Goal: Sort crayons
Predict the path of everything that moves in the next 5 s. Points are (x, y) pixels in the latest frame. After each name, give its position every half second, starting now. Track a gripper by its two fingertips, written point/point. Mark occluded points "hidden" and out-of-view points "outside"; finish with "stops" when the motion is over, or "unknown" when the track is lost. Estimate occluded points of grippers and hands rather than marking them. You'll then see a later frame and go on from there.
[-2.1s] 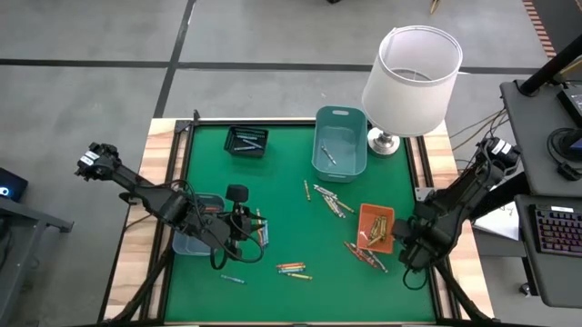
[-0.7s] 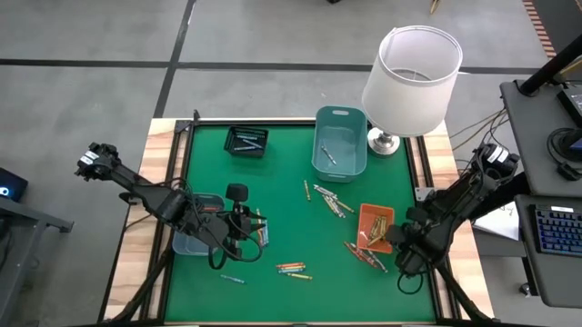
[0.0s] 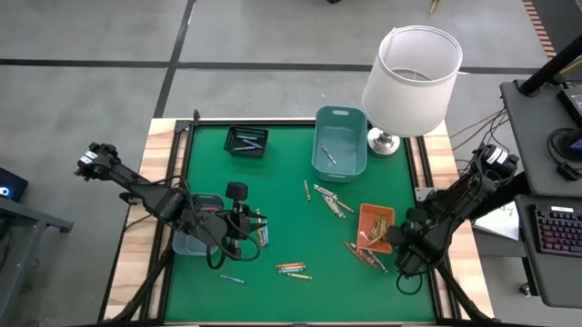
robot's left gripper: (267, 218)/(266, 222) (267, 218)/(266, 222) (266, 218)/(266, 222) (267, 218)/(267, 223) (268, 221)/(268, 225) (260, 208)/(261, 212) (236, 179)/(237, 183) (230, 175)/(231, 179) (230, 175)/(231, 180) (230, 176)/(231, 181) (243, 193)/(244, 197)
robot's right gripper: (404, 242)/(406, 232) (402, 240)/(404, 232) (404, 240)/(404, 239) (415, 253)/(415, 253) (383, 266)/(383, 266) (323, 212)/(323, 212) (279, 153)/(279, 153) (252, 129)/(252, 129) (249, 133)/(250, 131) (247, 142)/(249, 138) (279, 188)/(279, 185)

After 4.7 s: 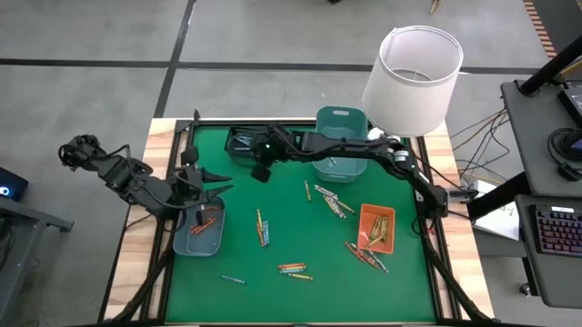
robot's left gripper: (232, 180)/(233, 184) (249, 200)/(250, 205) (263, 216)/(264, 219) (268, 210)/(270, 212) (261, 205)/(264, 207) (255, 210)/(258, 211) (254, 209)/(259, 212) (254, 209)/(261, 213) (257, 207)/(260, 209) (259, 208)/(259, 208) (273, 195)/(273, 195)
robot's right gripper: (254, 156)/(256, 152) (294, 206)/(294, 204) (321, 221)/(321, 219) (328, 218)/(328, 215) stops

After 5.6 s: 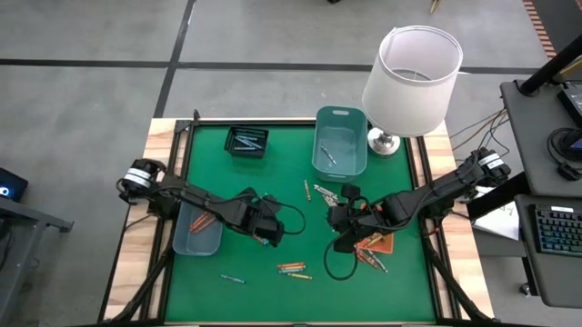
yellow crayon: hidden (270, 213) (270, 213) (270, 213) (270, 213) (273, 211) (280, 208) (286, 211) (292, 214) (295, 213) (300, 215)
robot's left gripper: (269, 208)/(272, 212) (273, 209)/(276, 214) (272, 209)/(275, 214) (271, 208)/(274, 213) (271, 208)/(273, 211) (272, 209)/(272, 209) (285, 200)/(285, 200) (291, 210)/(291, 210) (298, 213)/(298, 213) (299, 212)/(299, 212) (308, 214)/(308, 214)
robot's right gripper: (326, 217)/(327, 215) (323, 218)/(323, 216) (323, 218)/(323, 215) (323, 218)/(323, 215) (323, 217)/(323, 215) (323, 217)/(323, 215) (318, 219)/(319, 216) (298, 216)/(299, 213) (296, 222)/(296, 216) (295, 223)/(295, 209) (295, 223)/(295, 209)

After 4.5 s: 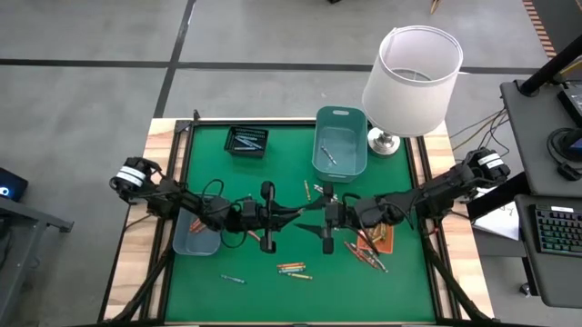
yellow crayon: (295, 213) (300, 215) (308, 214) (320, 213) hidden hidden hidden hidden hidden hidden hidden
robot's left gripper: (299, 212)/(299, 212) (308, 214)/(308, 214) (308, 213)/(308, 216) (294, 205)/(294, 215) (284, 202)/(284, 211) (285, 203)/(285, 212) (295, 203)/(296, 211) (302, 209)/(303, 219) (264, 212)/(266, 220) (249, 224)/(248, 231) (252, 229)/(251, 236)
robot's right gripper: (295, 223)/(295, 209) (295, 223)/(295, 209) (295, 217)/(295, 216) (312, 214)/(313, 213) (382, 224)/(383, 223) (381, 226)/(384, 221) (373, 227)/(376, 222) (374, 225)/(374, 225) (370, 226)/(370, 225) stops

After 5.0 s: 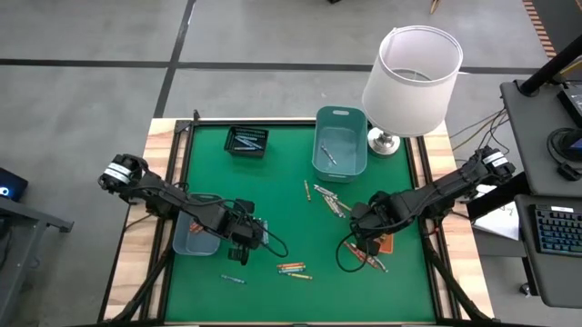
robot's left gripper: (252, 229)/(251, 236) (252, 230)/(251, 238) (253, 231)/(252, 238) (252, 232)/(252, 237) (251, 232)/(251, 236) (248, 233)/(248, 233) (227, 222)/(227, 222) (198, 218)/(198, 218) (197, 215)/(197, 218) (218, 205)/(218, 209) (238, 177)/(239, 181)
robot's right gripper: (367, 227)/(367, 227) (367, 227)/(367, 227) (365, 228)/(365, 228) (364, 228)/(364, 228) (364, 229)/(364, 228) (364, 229)/(364, 228) (364, 229)/(364, 228) (363, 228)/(363, 228) (362, 228)/(362, 227) (343, 214)/(343, 214) (319, 197)/(319, 196)

